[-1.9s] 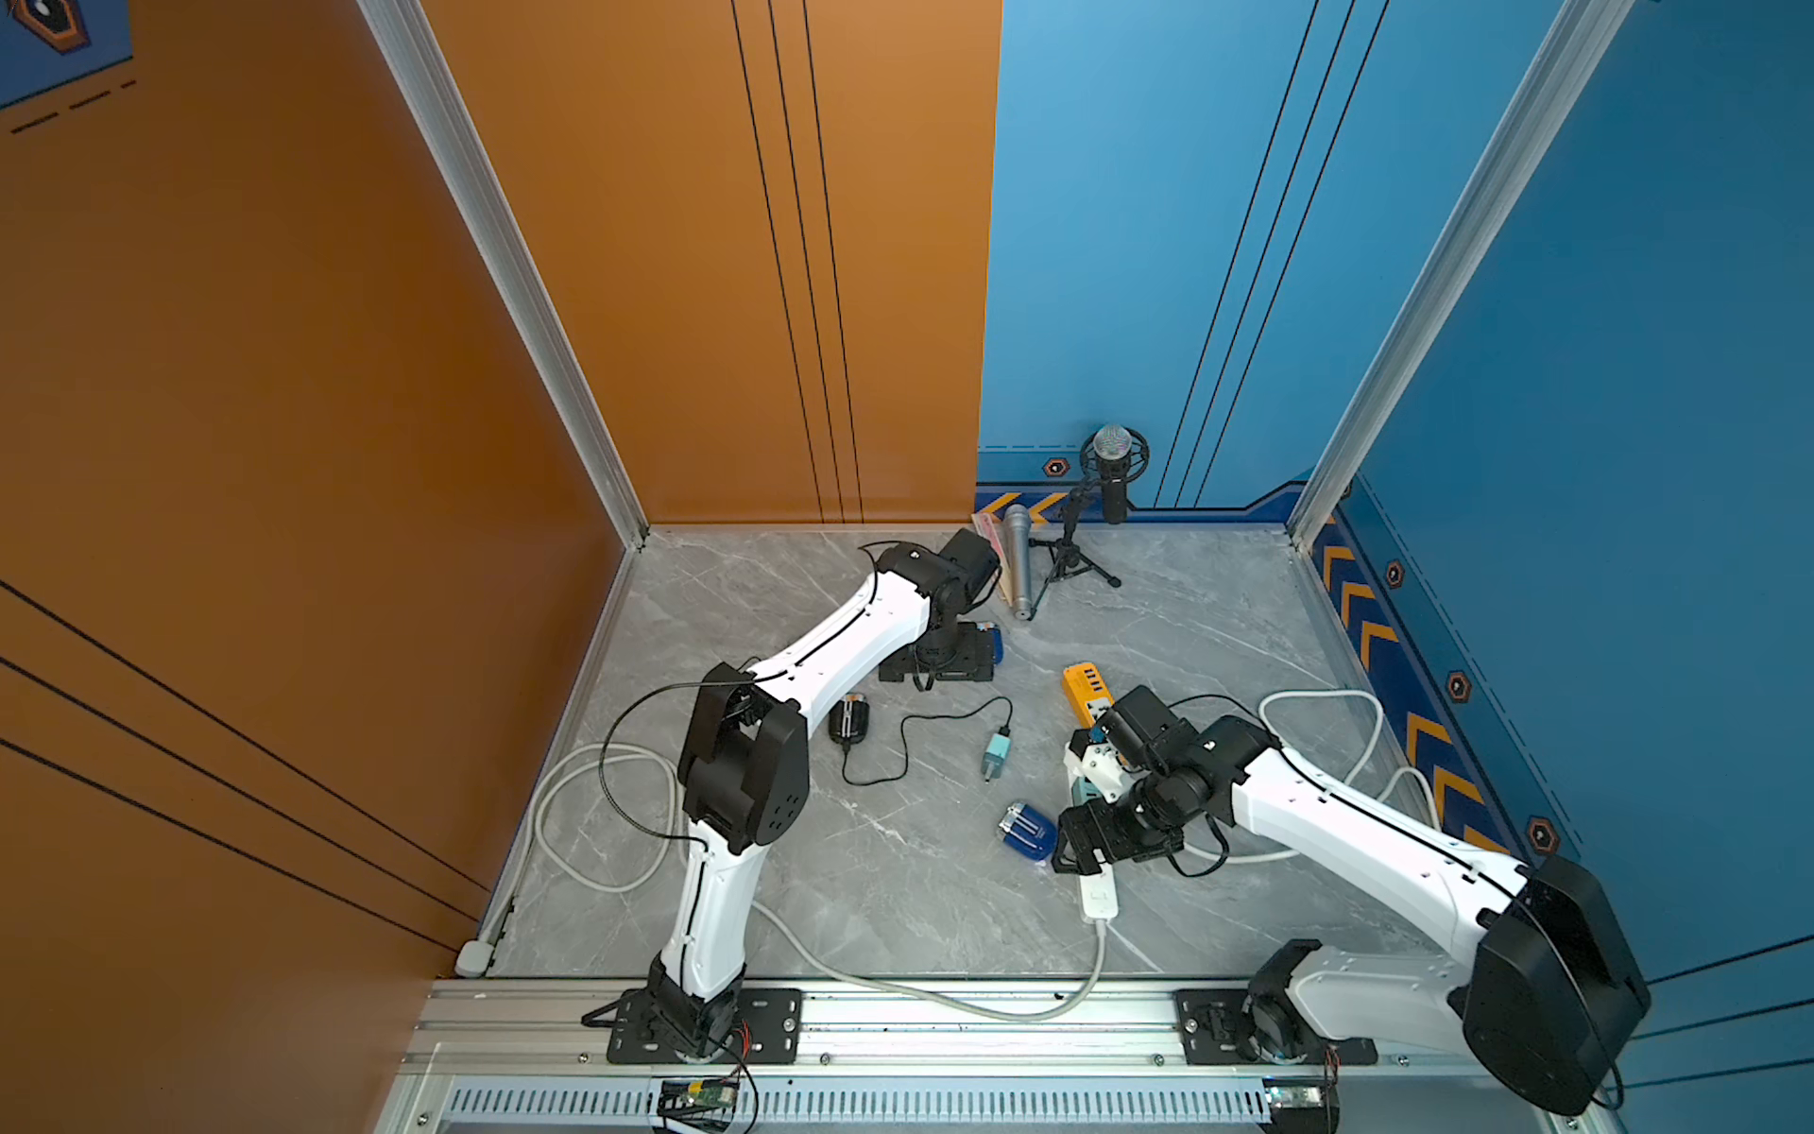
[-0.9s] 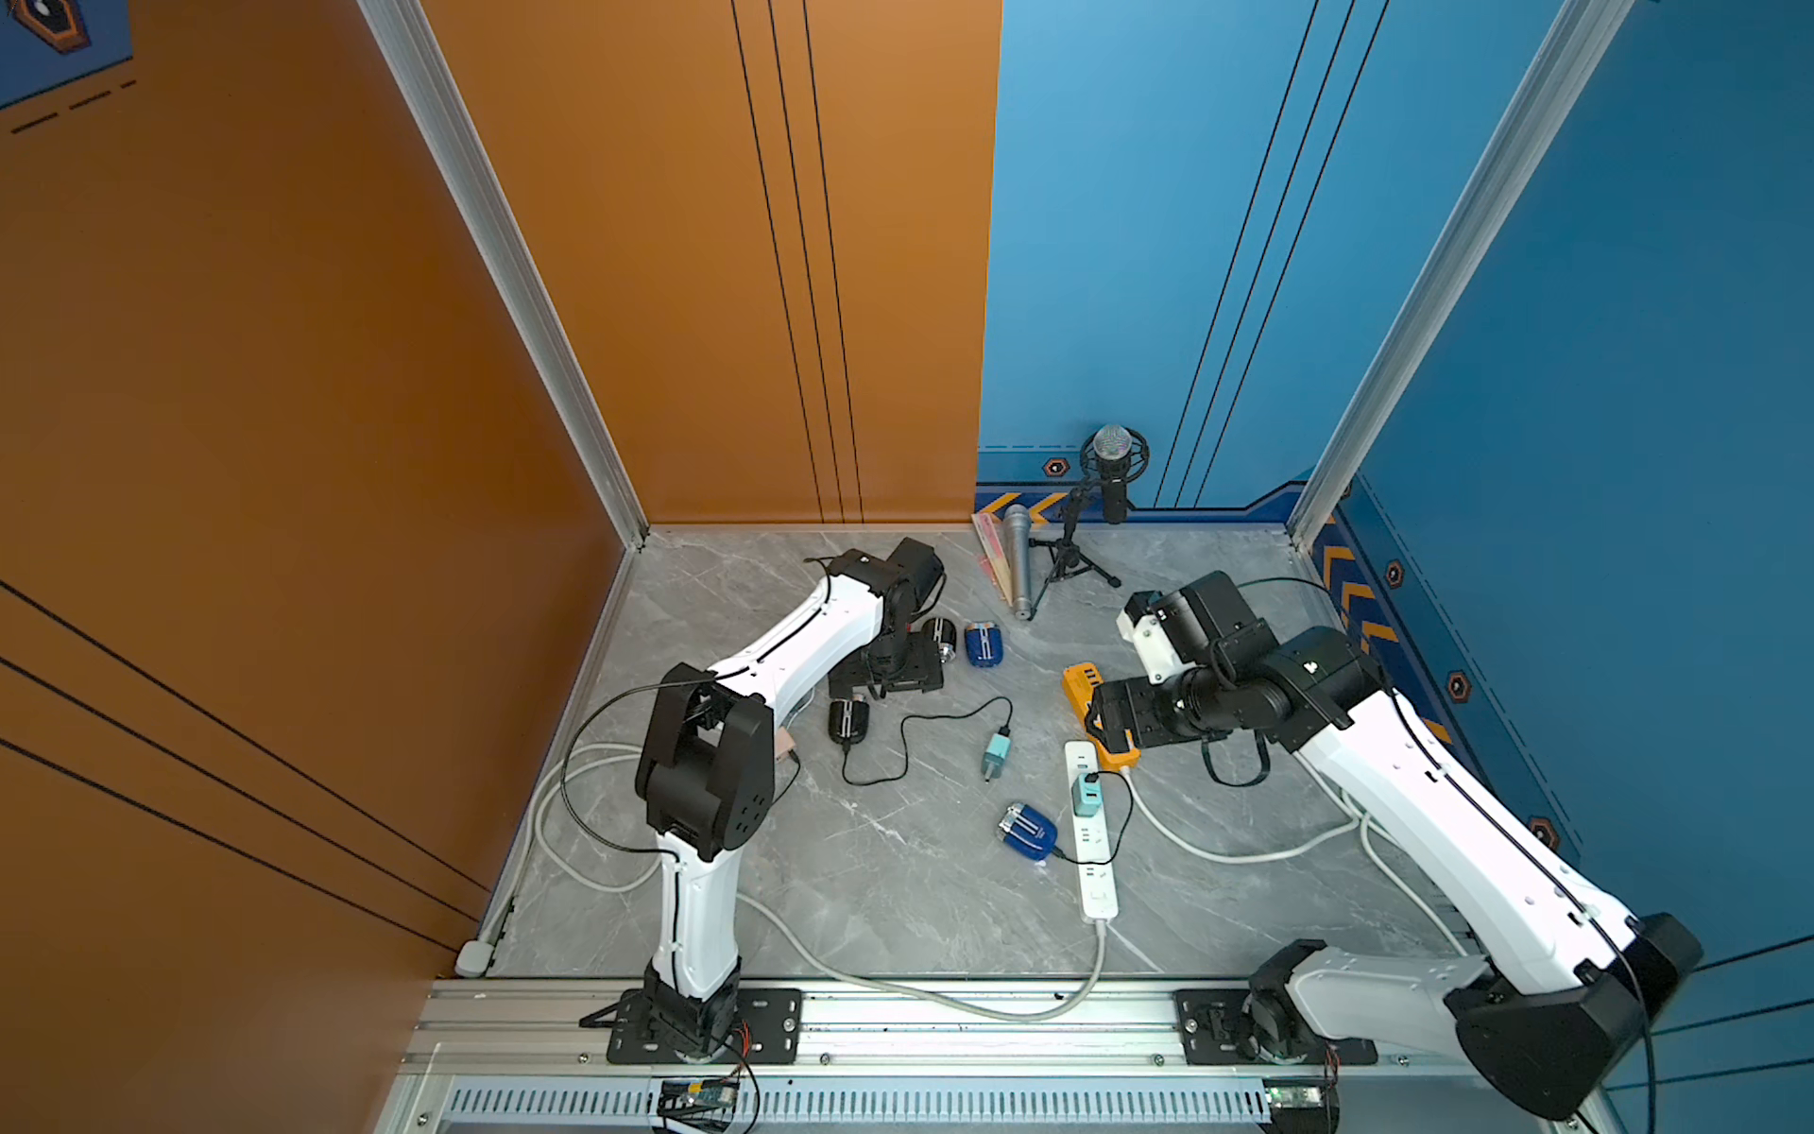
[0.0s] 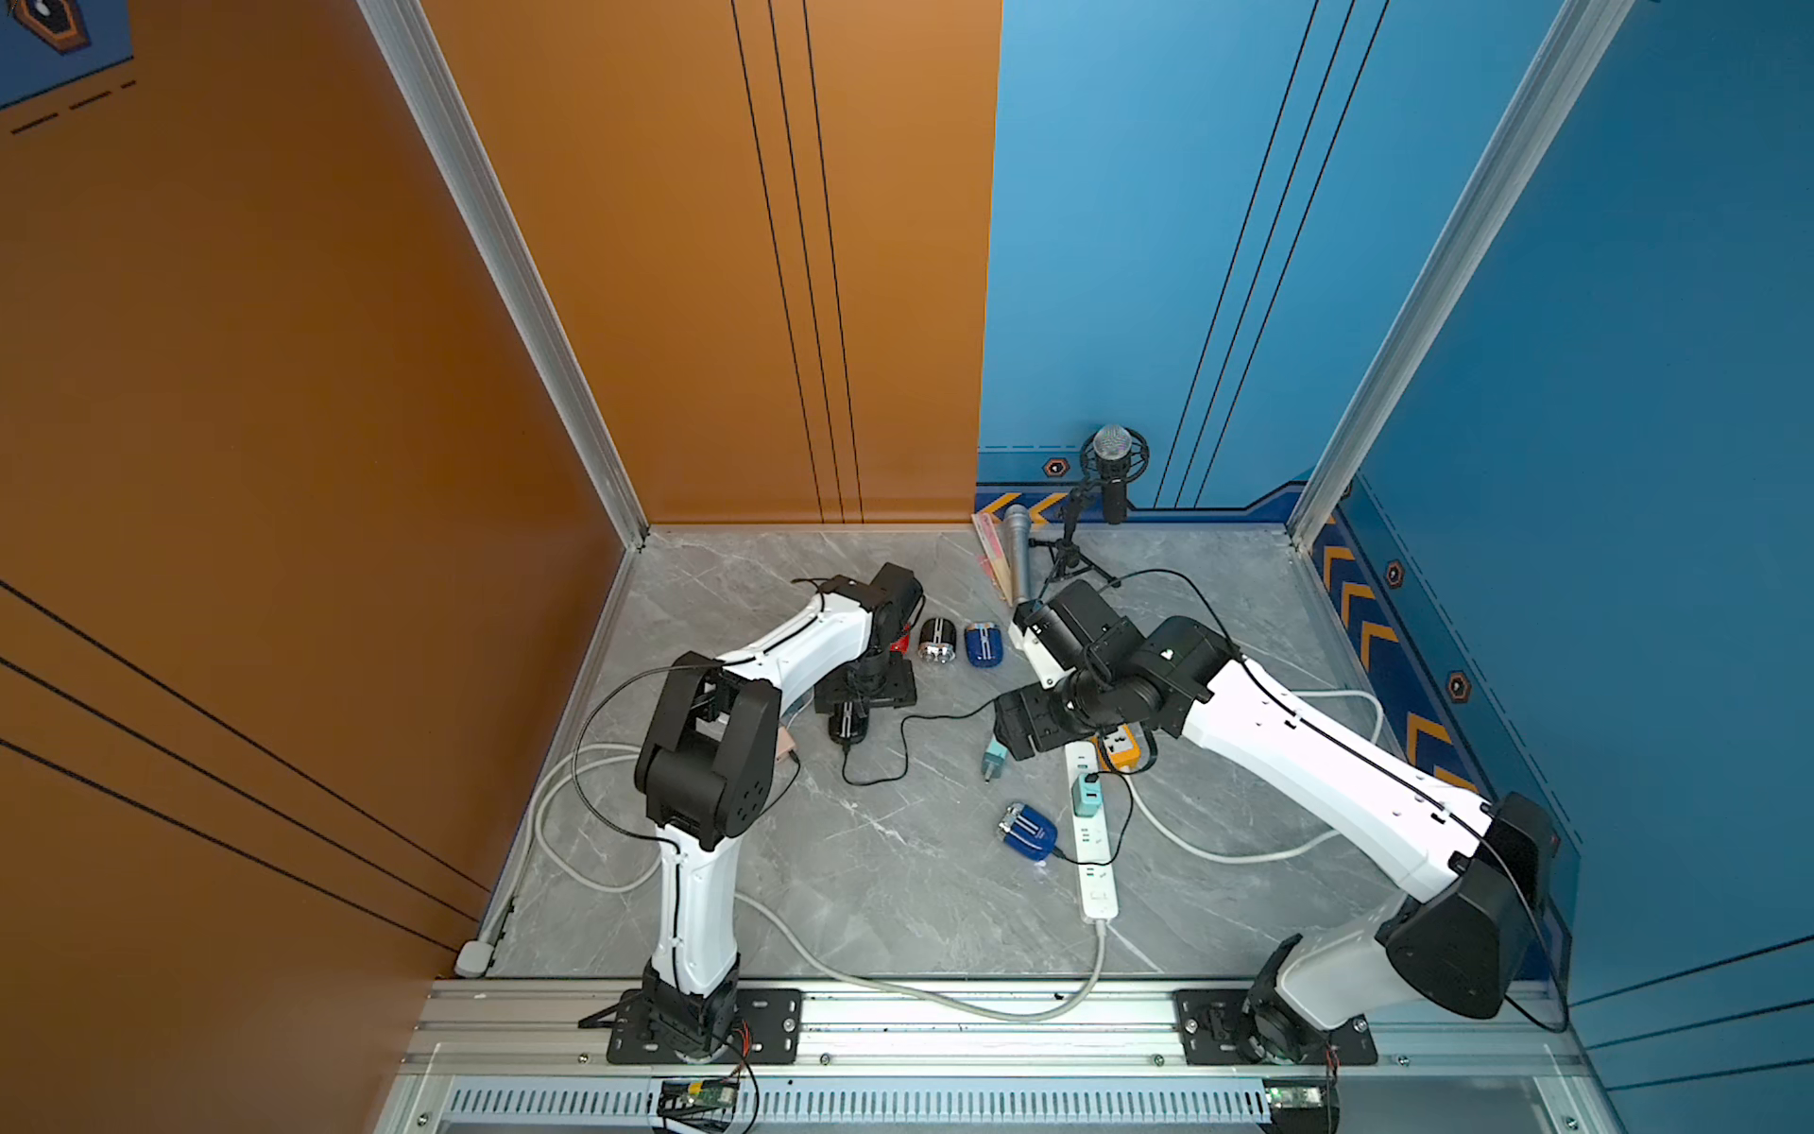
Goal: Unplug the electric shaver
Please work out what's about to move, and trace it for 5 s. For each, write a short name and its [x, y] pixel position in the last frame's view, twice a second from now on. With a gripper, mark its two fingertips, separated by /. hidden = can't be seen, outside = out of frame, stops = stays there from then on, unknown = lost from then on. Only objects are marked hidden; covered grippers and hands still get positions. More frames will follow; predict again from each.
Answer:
black electric shaver: [848, 720] [850, 720] [860, 720] [866, 717] [881, 710] [890, 706] [892, 705] [895, 703] stops
robot's left gripper: [835, 710]/[894, 705] [832, 730]/[885, 727] [843, 725]/[883, 721] [850, 725]/[890, 720] [869, 708]/[908, 691] [883, 712]/[919, 689] [888, 712]/[925, 688] [896, 707]/[932, 685] [898, 704]/[935, 682] [912, 704]/[948, 682] [899, 694]/[935, 672]
robot's right gripper: [998, 734]/[1061, 712] [1000, 730]/[1063, 709] [986, 738]/[1049, 718] [961, 757]/[1020, 739] [920, 742]/[967, 735] [902, 723]/[928, 726] [899, 724]/[912, 726] [899, 724]/[903, 725] [902, 723]/[906, 723] [919, 726]/[922, 726] [930, 747]/[933, 747]

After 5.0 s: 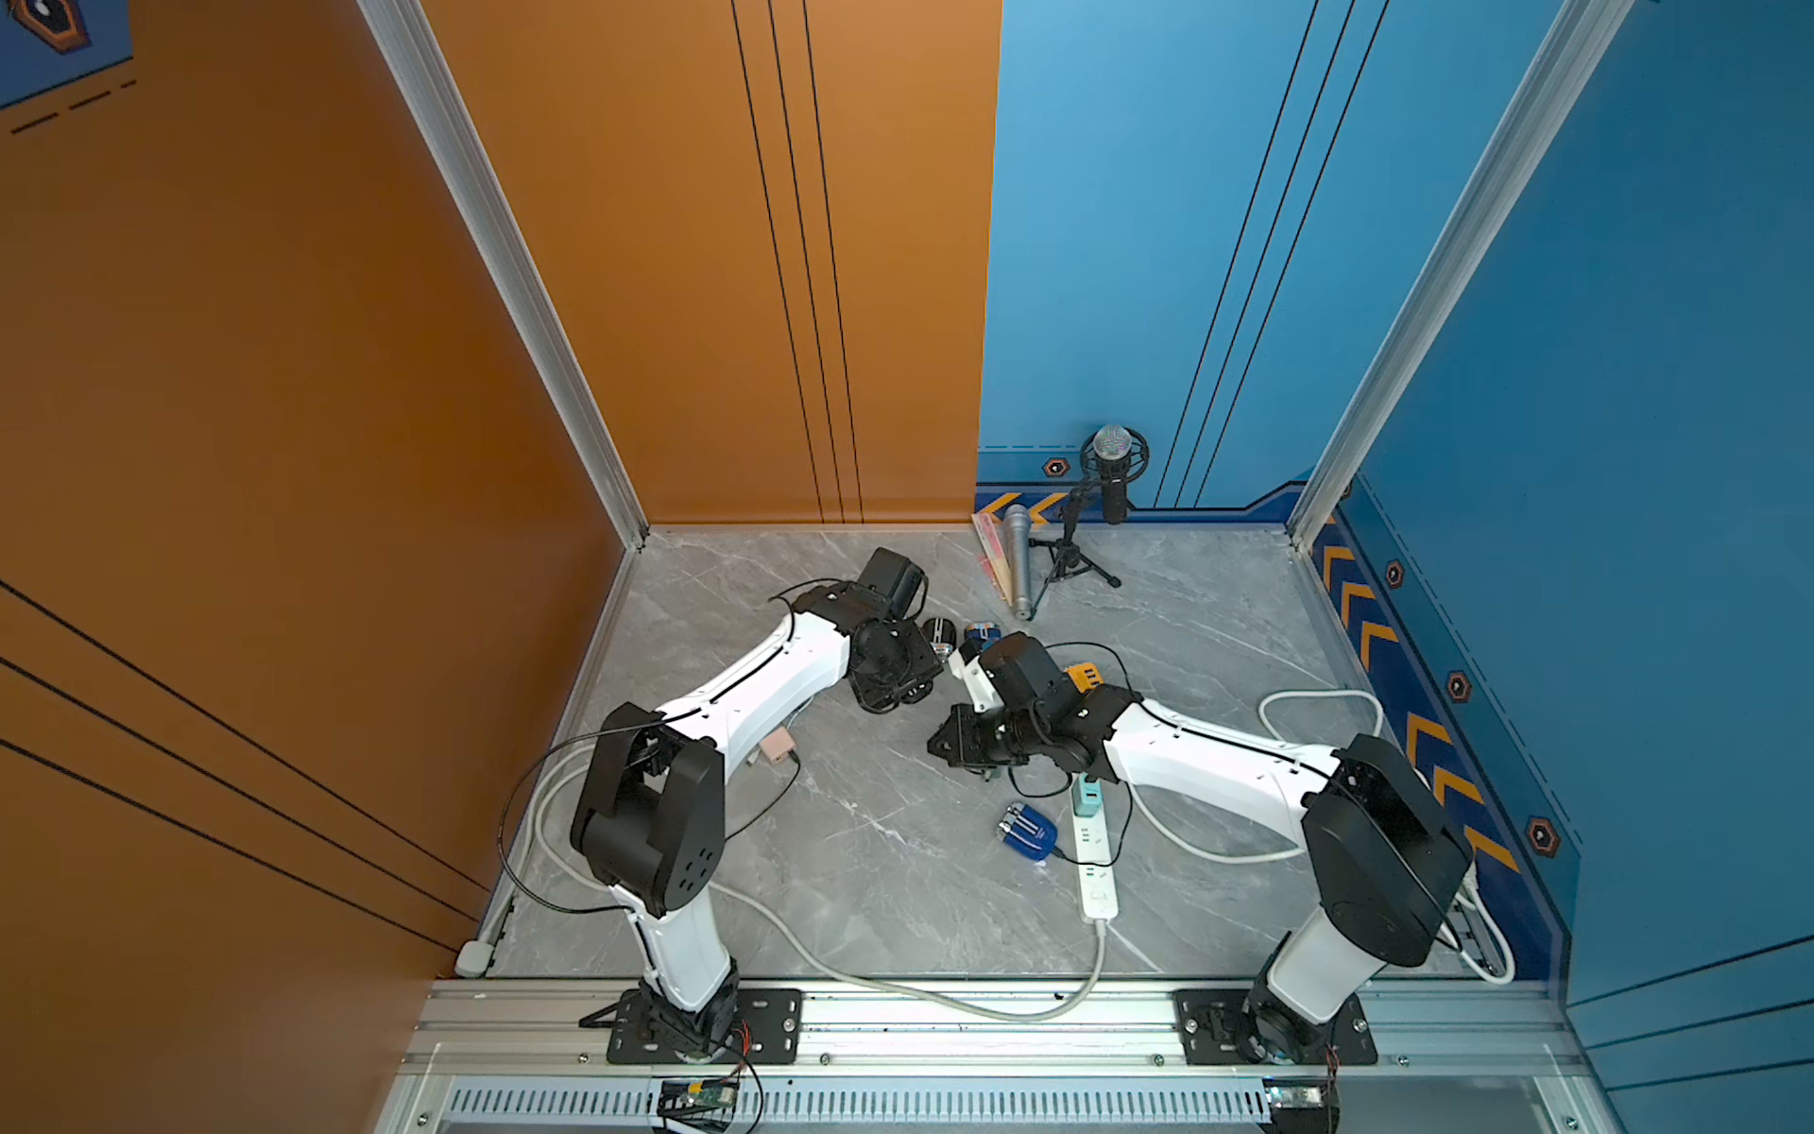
robot's left gripper: [899, 694]/[935, 672] [895, 694]/[933, 678] [904, 697]/[941, 690] [915, 700]/[952, 697] [897, 695]/[961, 691] [869, 676]/[937, 668] [822, 676]/[891, 661] [804, 685]/[872, 667] [729, 700]/[796, 666] [713, 707]/[780, 666] [712, 714]/[778, 672]
robot's right gripper: [930, 747]/[933, 747] [957, 758]/[960, 758] [966, 765]/[970, 765] [980, 774]/[984, 773] [984, 751]/[1004, 750] [977, 746]/[1017, 746] [984, 761]/[1008, 759] [957, 782]/[976, 777] [825, 752]/[842, 745] [823, 741]/[840, 736] [808, 753]/[837, 742]

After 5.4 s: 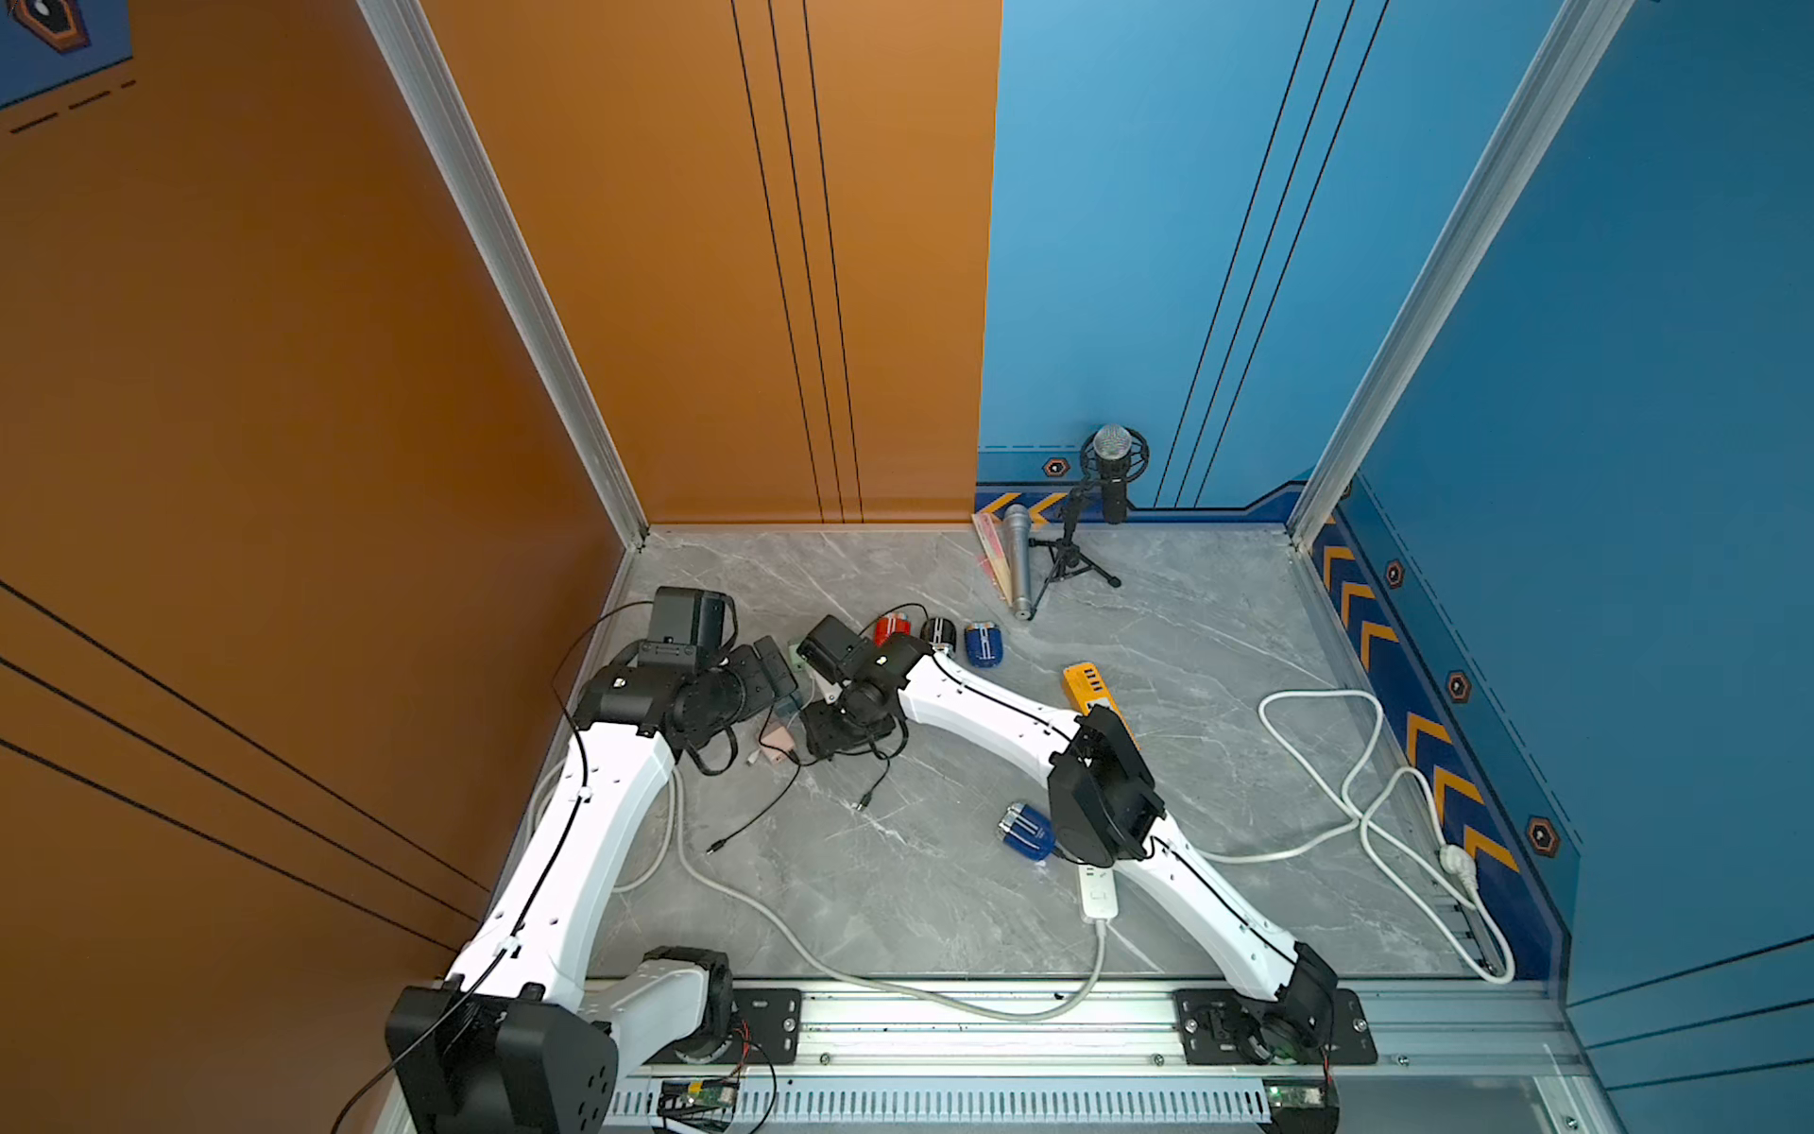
robot's left gripper: [724, 712]/[788, 673] [763, 688]/[830, 655] [892, 653]/[959, 640] [1007, 705]/[1070, 702] [1036, 742]/[1098, 741] [1053, 756]/[1111, 757] [1052, 756]/[1093, 752] [1020, 756]/[1060, 751] [1011, 741]/[1061, 732] [1031, 752]/[1082, 744] [1040, 762]/[1082, 756]
robot's right gripper: [811, 746]/[848, 733] [855, 679]/[895, 668] [1071, 665]/[1115, 669] [1156, 767]/[1202, 781] [1141, 778]/[1185, 792] [1135, 782]/[1177, 795] [1110, 774]/[1149, 784] [1101, 777]/[1141, 787] [1097, 776]/[1136, 786] [1125, 771]/[1163, 785] [1115, 771]/[1152, 784]

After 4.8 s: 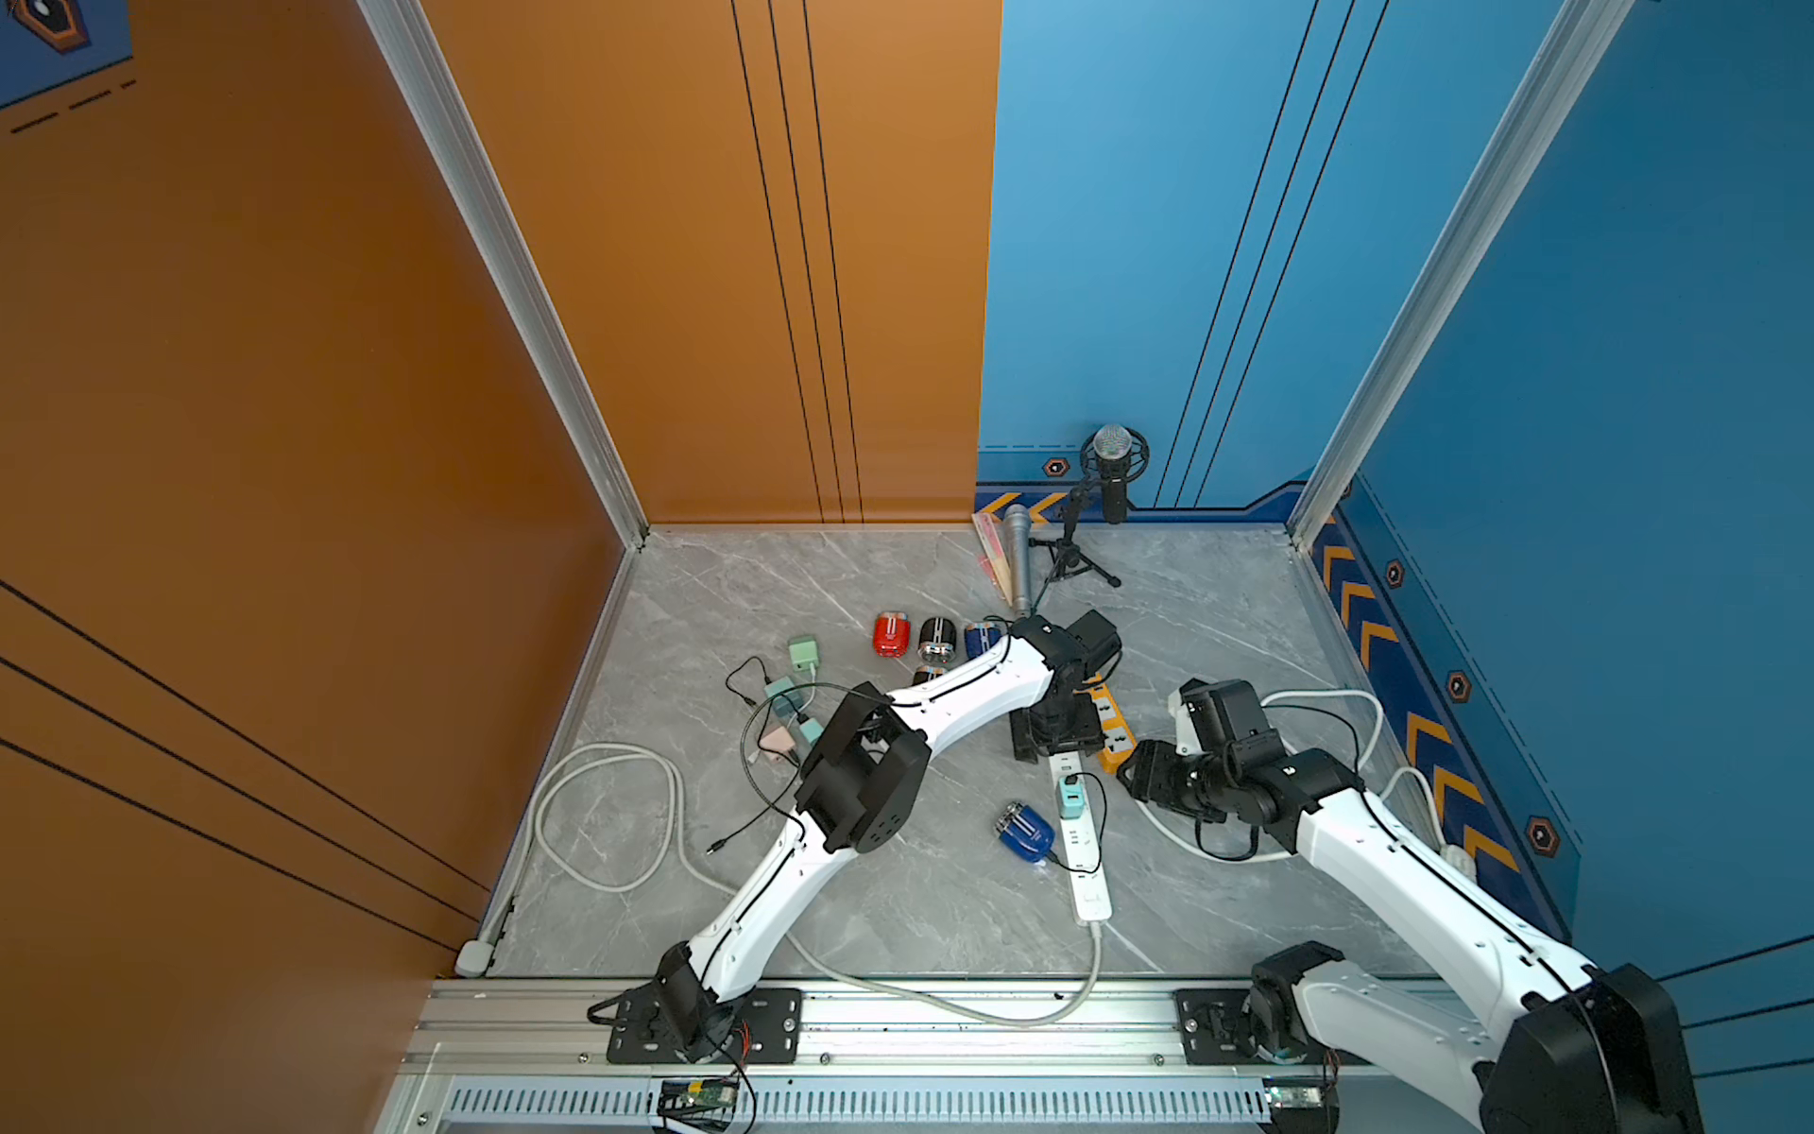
robot's right gripper: [1119, 773]/[1156, 786] [1110, 771]/[1145, 783] [1070, 792]/[1109, 788] [1071, 769]/[1120, 761] [1046, 775]/[1096, 765] [1038, 788]/[1079, 778] [1040, 797]/[1075, 787] stops

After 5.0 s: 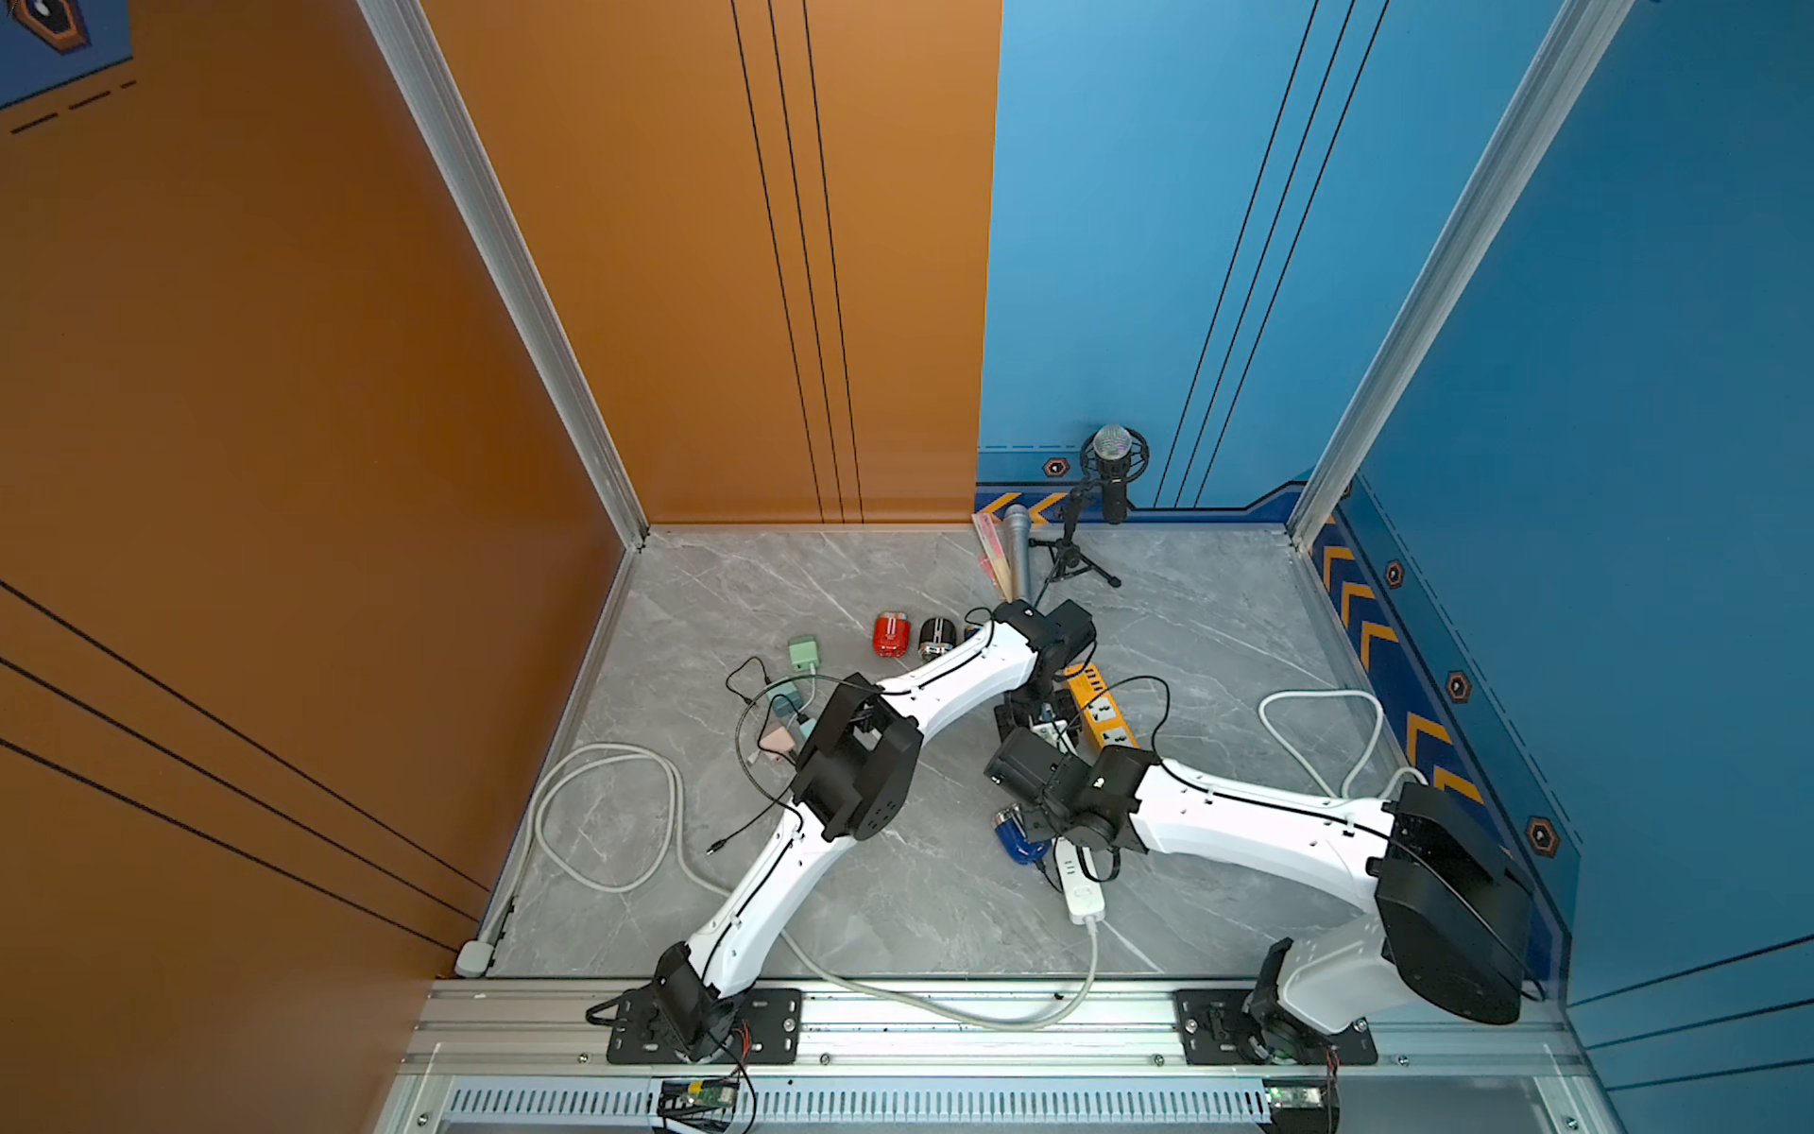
robot's left gripper: [1035, 767]/[1064, 760] [1032, 768]/[1061, 761] [1034, 764]/[1063, 757] [1032, 766]/[1061, 759] [1031, 764]/[1059, 756] [1037, 763]/[1065, 754] [1041, 760]/[1069, 751] [1040, 761]/[1069, 755] [1032, 745]/[1080, 737] [1033, 722]/[1087, 715] [1012, 685]/[1068, 677]

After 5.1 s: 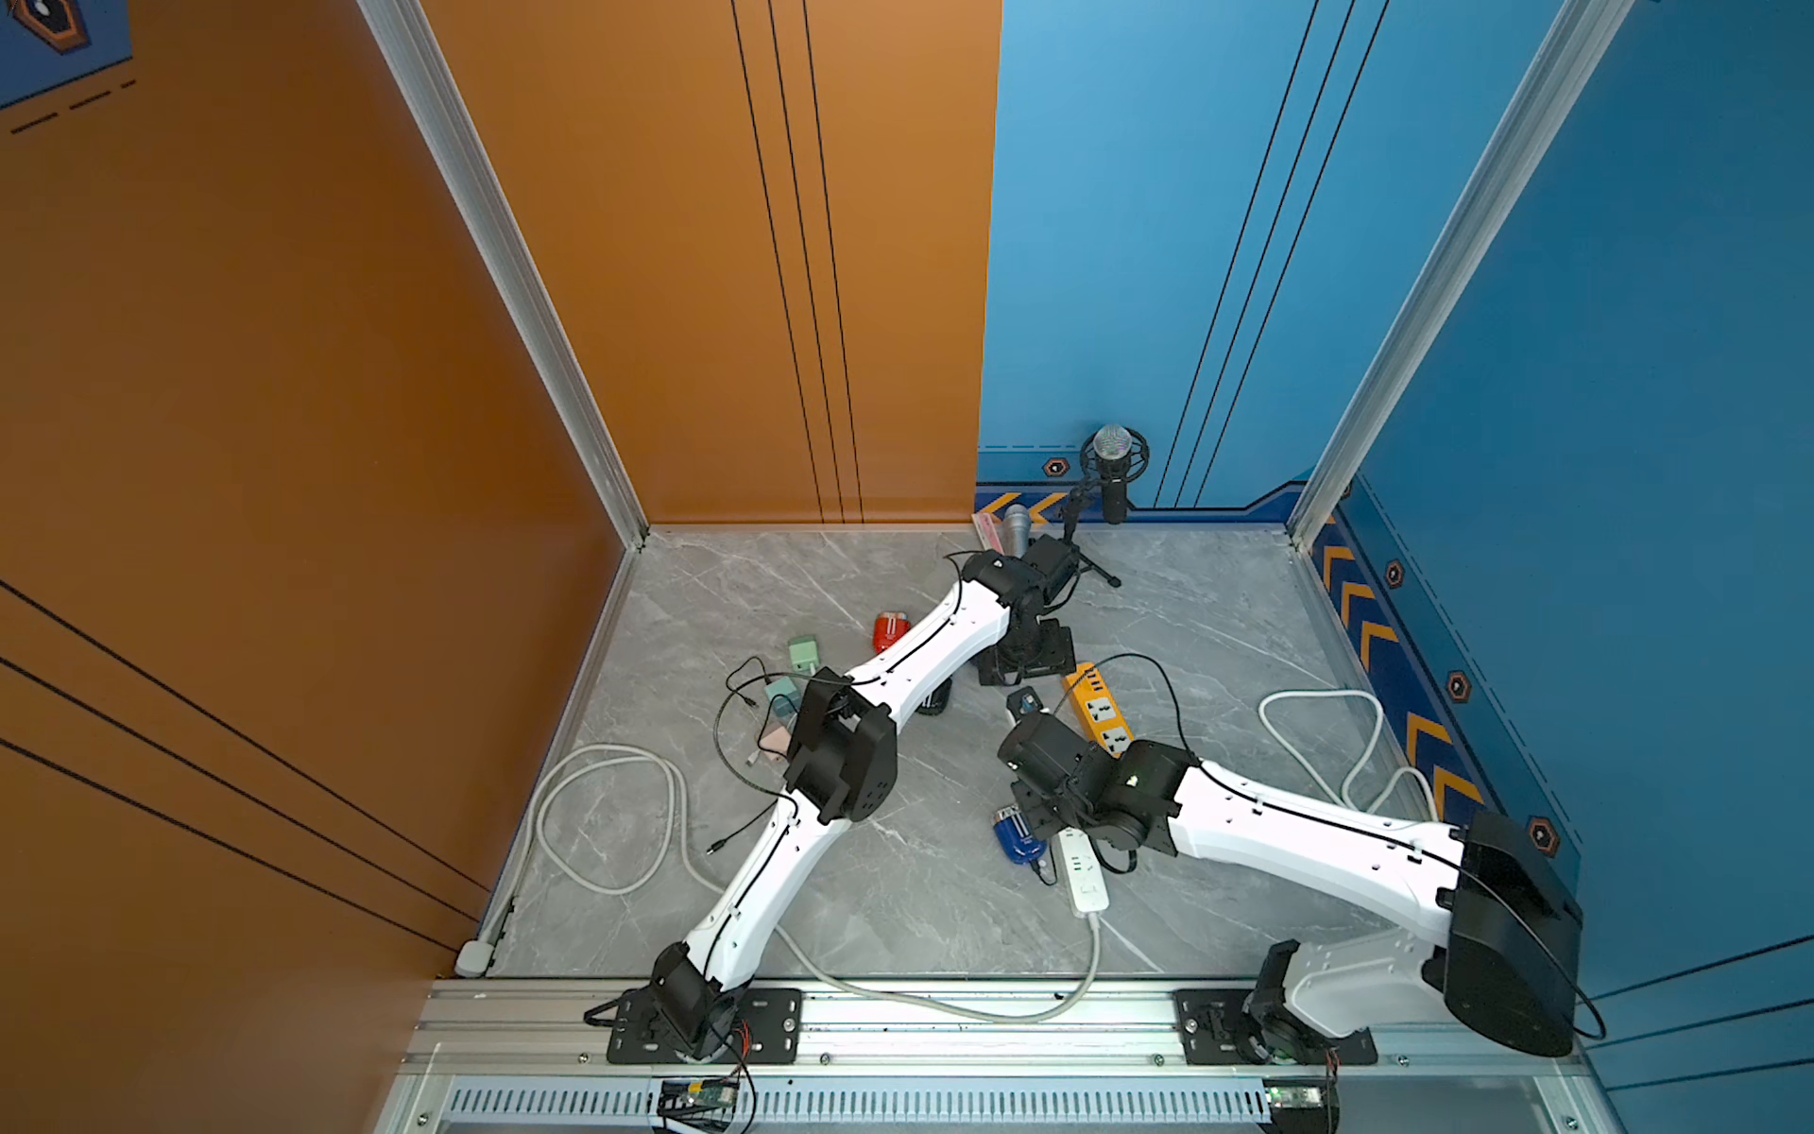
robot's left gripper: [1007, 681]/[1063, 672] [954, 618]/[1012, 606] [844, 633]/[907, 618] [786, 674]/[852, 653] [779, 685]/[845, 663] [774, 694]/[840, 673] [777, 691]/[844, 672] [789, 678]/[856, 661] [824, 686]/[891, 678] [837, 691]/[904, 684] [837, 691]/[904, 683]
robot's right gripper: [1030, 787]/[1048, 777] [1004, 785]/[1021, 773] [949, 794]/[963, 780] [901, 821]/[912, 804] [896, 826]/[906, 807] [873, 857]/[891, 819] [845, 871]/[874, 821] [883, 860]/[926, 821] [1000, 816]/[1057, 809] [999, 830]/[1055, 823] [992, 834]/[1040, 827]

